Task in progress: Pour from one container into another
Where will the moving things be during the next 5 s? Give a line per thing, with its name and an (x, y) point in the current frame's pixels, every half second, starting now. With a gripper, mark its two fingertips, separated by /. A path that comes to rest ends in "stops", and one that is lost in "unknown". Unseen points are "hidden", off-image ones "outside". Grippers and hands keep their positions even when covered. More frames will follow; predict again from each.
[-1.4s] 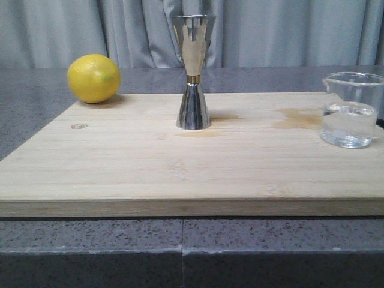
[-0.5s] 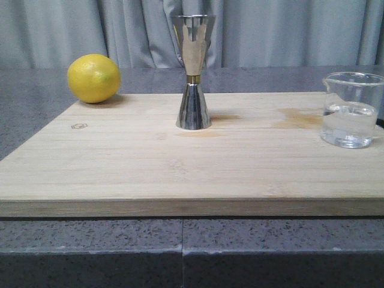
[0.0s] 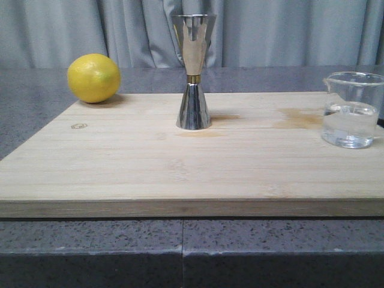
robot's left gripper: outside outside outside outside outside outside outside outside outside (72, 37)/(76, 31) (124, 57)/(130, 58)

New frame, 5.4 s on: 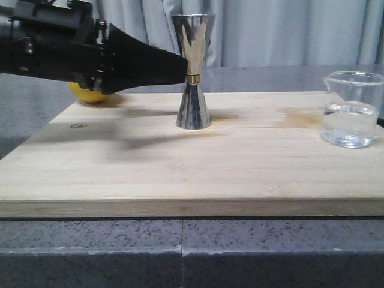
robot's left gripper: (176, 66)/(184, 70) (209, 81)/(219, 87) (211, 84)/(217, 88) stops
robot's right gripper: outside outside outside outside outside outside outside outside (347, 69)/outside (313, 107)/(362, 97) (306, 118)/(352, 110)

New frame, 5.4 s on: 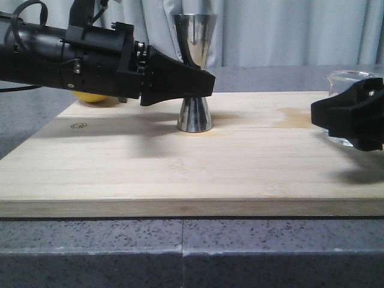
small clear glass beaker: (355, 109) (324, 74) (289, 33) (256, 1) (247, 1) (242, 1) (235, 2) (234, 3) stops
robot's right gripper: (314, 115)/(344, 109) (290, 79)/(319, 75) (242, 29)/(267, 20) (235, 6)/outside (230, 12)/outside (227, 15)/outside (222, 17)/outside (224, 19)/outside (220, 19)/outside stops

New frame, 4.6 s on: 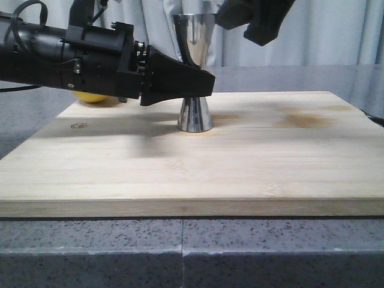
steel double-cone jigger: (195, 73) (195, 70) (196, 64) (196, 59) stops
robot's left gripper: (213, 83)/(216, 86) (213, 83)/(216, 85) (215, 69)/(218, 71) stops
robot's right gripper: (221, 19)/outside (221, 18)/outside (219, 15)/outside (220, 14)/outside (221, 12)/outside (222, 10)/outside (222, 7)/outside (218, 5)/outside stops

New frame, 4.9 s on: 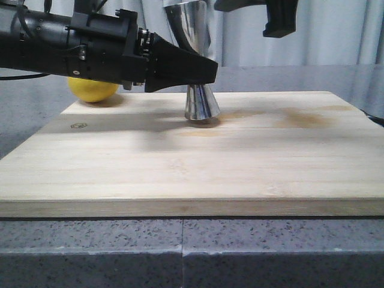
steel double-cone jigger: (194, 60) (194, 61) (194, 62) (194, 65) (194, 67) (194, 70) (194, 70) (194, 70) (194, 70) (193, 70) (190, 69)
small clear glass beaker: hidden hidden hidden hidden (327, 43) (320, 61) (316, 77) (315, 86) stops
robot's left gripper: (216, 69)/(218, 71) (216, 69)/(218, 71) (216, 70)/(218, 72) (216, 71)/(218, 72) (216, 75)/(218, 77) (215, 78)/(217, 80) (215, 80)/(217, 81) (215, 80)/(217, 82) (215, 81)/(217, 82) (214, 81)/(216, 82) (208, 81)/(210, 83)
robot's right gripper: (219, 4)/outside (217, 4)/outside outside outside (299, 41)/(321, 36) (291, 73)/(311, 67) (295, 82)/(314, 79) (286, 96)/(305, 92) (288, 93)/(317, 85) (298, 48)/(328, 39) (299, 49)/(330, 40)

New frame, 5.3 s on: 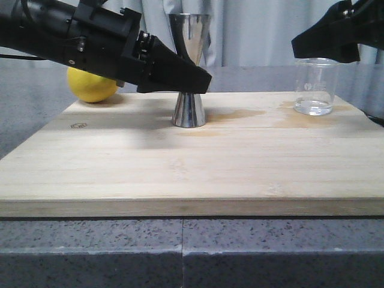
robot's left gripper: (208, 81)/(210, 83) (207, 79)/(212, 85) (205, 62)/(211, 68) (184, 68)/(190, 73) (105, 58)/(113, 62) outside outside outside outside stops
robot's right gripper: (299, 50)/(330, 40) (300, 50)/(330, 41) (306, 31)/(338, 21) outside outside outside outside outside outside outside outside

